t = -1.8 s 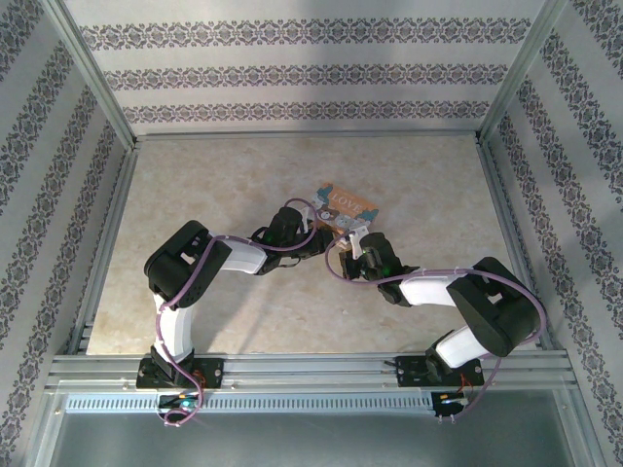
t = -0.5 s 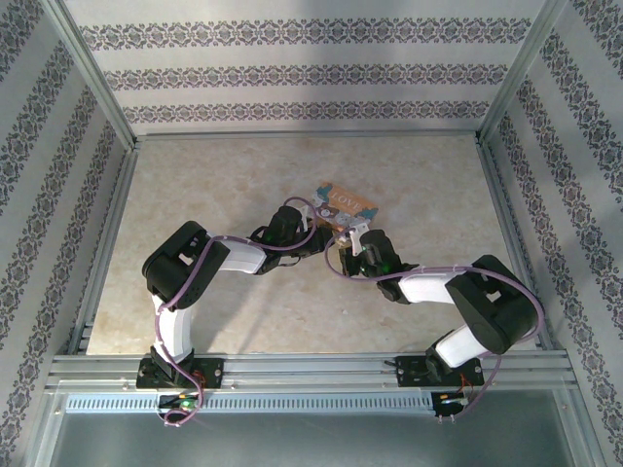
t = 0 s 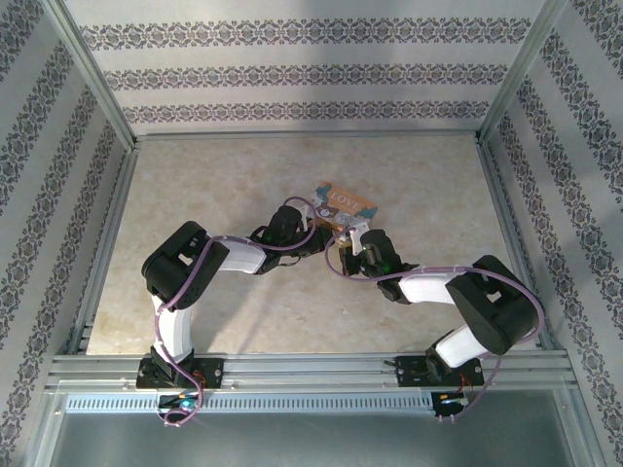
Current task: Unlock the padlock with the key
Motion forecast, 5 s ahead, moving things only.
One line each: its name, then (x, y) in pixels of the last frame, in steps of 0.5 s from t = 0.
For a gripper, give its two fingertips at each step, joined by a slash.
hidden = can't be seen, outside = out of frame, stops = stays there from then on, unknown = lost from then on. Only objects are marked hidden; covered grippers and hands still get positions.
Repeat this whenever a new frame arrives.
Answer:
small blue padlock: (334, 234) (334, 231) (335, 226) (335, 224) (335, 223) (334, 222) (334, 221) (333, 222) (333, 229) (331, 237) (328, 244)
robot's left gripper: (330, 240)/(334, 238) (329, 238)/(333, 236) (329, 235)/(333, 233) (329, 234)/(333, 232) (329, 233)/(333, 231) (329, 232)/(333, 230) (329, 232)/(333, 230) (328, 231)/(332, 230) (329, 237)/(333, 235) (326, 246)/(334, 242) (303, 245)/(312, 240)
robot's right gripper: (342, 248)/(342, 248) (340, 246)/(341, 246) (340, 241)/(340, 241) (338, 241)/(338, 241) (340, 238)/(340, 237) (338, 236)/(338, 236) (336, 236)/(336, 236) (335, 236)/(335, 236) (336, 244)/(336, 244) (337, 252)/(337, 252) (335, 253)/(335, 253)

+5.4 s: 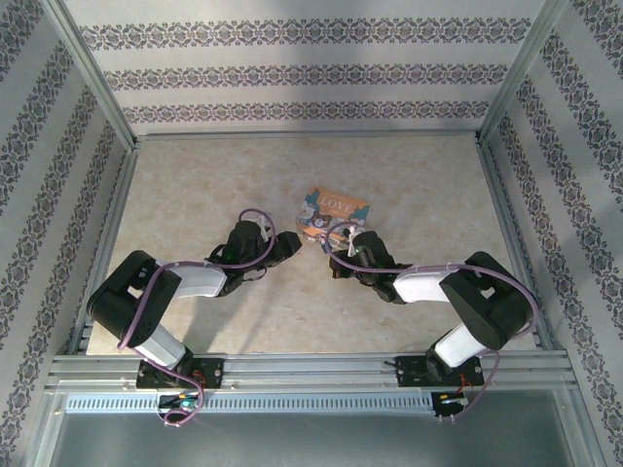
orange LOVE tin box: (333, 217) (332, 219) (332, 219) (332, 219) (332, 219) (333, 218) (333, 218) (333, 220) (332, 223) (331, 227) (330, 230)
robot's left gripper: (291, 246)/(301, 240) (297, 248)/(305, 242) (307, 249)/(313, 242) (316, 249)/(321, 243) (321, 249)/(325, 244) (324, 248)/(326, 244) (326, 245)/(327, 244) (324, 247)/(325, 246) (323, 248)/(323, 247) (320, 250)/(321, 249) (319, 258)/(320, 257)
robot's right gripper: (331, 257)/(331, 257) (329, 258)/(329, 258) (328, 258)/(328, 258) (328, 258)/(328, 258) (327, 257)/(327, 257) (327, 257)/(327, 257) (327, 256)/(331, 258) (341, 244)/(353, 249) (354, 238)/(383, 234) (362, 242)/(394, 226) (339, 278)/(359, 244)

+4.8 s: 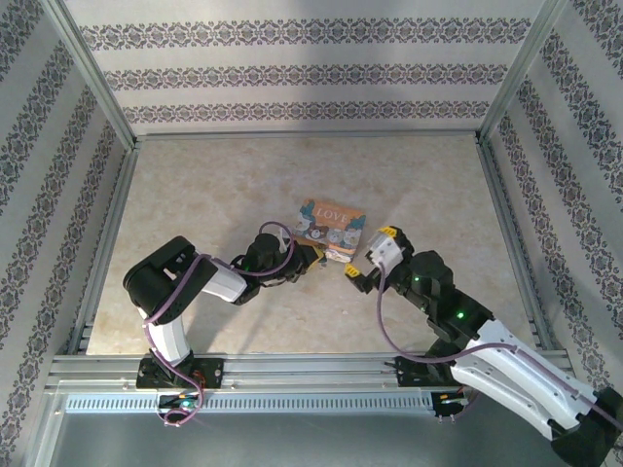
robot's right gripper: (348, 262)/(376, 233) (337, 289)/(347, 254) (335, 287)/(342, 256) (331, 279)/(335, 262) (329, 274)/(331, 264) (327, 272)/(328, 266) (325, 268)/(326, 266) (326, 265)/(326, 264) stops

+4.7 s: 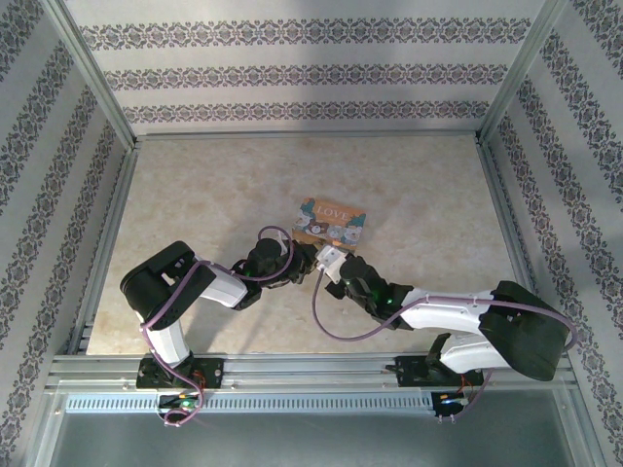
robot's left gripper: (322, 253)/(323, 252) (321, 252)/(322, 251) (321, 253)/(322, 252) (320, 258)/(321, 257) (313, 264)/(318, 255) (272, 240)/(287, 227) (265, 220)/(281, 210) (288, 233)/(299, 226) (288, 234)/(298, 228) (289, 233)/(298, 228) (283, 240)/(293, 234)
robot's right gripper: (327, 261)/(327, 261) (326, 260)/(326, 260) (323, 259)/(330, 255) (347, 242)/(370, 236) (340, 243)/(369, 239) (348, 231)/(375, 235) (343, 236)/(369, 243) (337, 233)/(361, 240) (335, 239)/(361, 241) (314, 266)/(334, 264) (317, 251)/(339, 248)

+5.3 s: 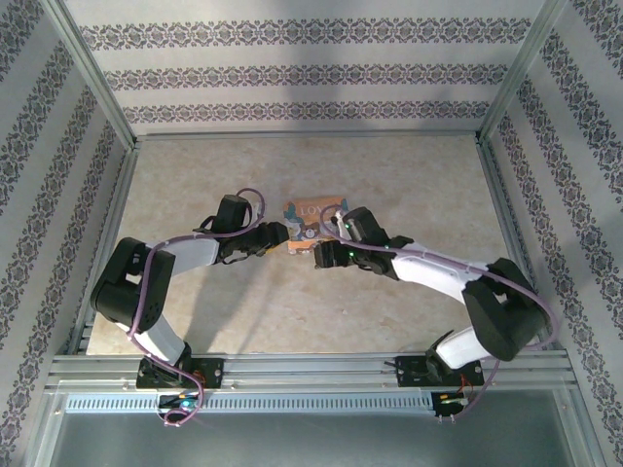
small blue padlock: (319, 256) (320, 256) (320, 255) (320, 255) (328, 251) (329, 251) (330, 250) (330, 248) (328, 245) (331, 240) (334, 245)
small silver key: (317, 268) (317, 268) hidden hidden hidden hidden hidden (331, 259) (332, 254) (336, 248) (337, 254)
robot's left gripper: (280, 244)/(290, 238) (279, 245)/(289, 240) (278, 246)/(288, 240) (277, 248)/(287, 242) (274, 262)/(284, 255) (271, 256)/(282, 249) (276, 225)/(289, 218) (288, 235)/(299, 228) stops
robot's right gripper: (318, 253)/(338, 250) (319, 260)/(332, 260) (318, 260)/(329, 261) (321, 259)/(331, 260) (329, 255)/(337, 256) (332, 252)/(335, 253) (334, 252)/(337, 253) (334, 251)/(335, 252) (331, 248)/(332, 248) (336, 242)/(336, 242) (342, 238)/(342, 239)

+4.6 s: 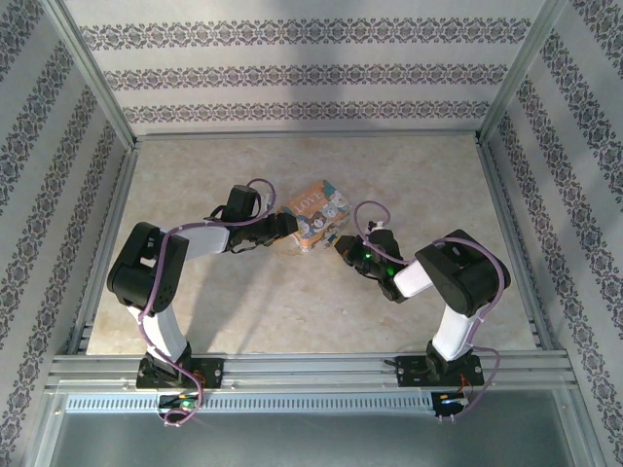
small blue padlock: (332, 239) (334, 246) (336, 253) (334, 266) (322, 286) stops
small silver key: (337, 247) (337, 255) (337, 264) (334, 278) (322, 298) stops
robot's left gripper: (287, 235)/(298, 229) (286, 235)/(298, 229) (279, 231)/(290, 225) (256, 208)/(273, 201) (213, 206)/(239, 199) (196, 211)/(227, 204) (175, 215)/(210, 207) (162, 238)/(197, 225) (161, 244)/(196, 231) (156, 243)/(192, 231) (156, 245)/(191, 234)
robot's right gripper: (336, 241)/(336, 242) (344, 239)/(344, 239) (351, 236)/(351, 236) (339, 271)/(340, 271) (326, 295)/(327, 295) (320, 292)/(327, 295) (338, 261)/(354, 265) (375, 240)/(400, 245) (403, 232)/(436, 240) (409, 225)/(443, 230) (405, 219)/(439, 220)

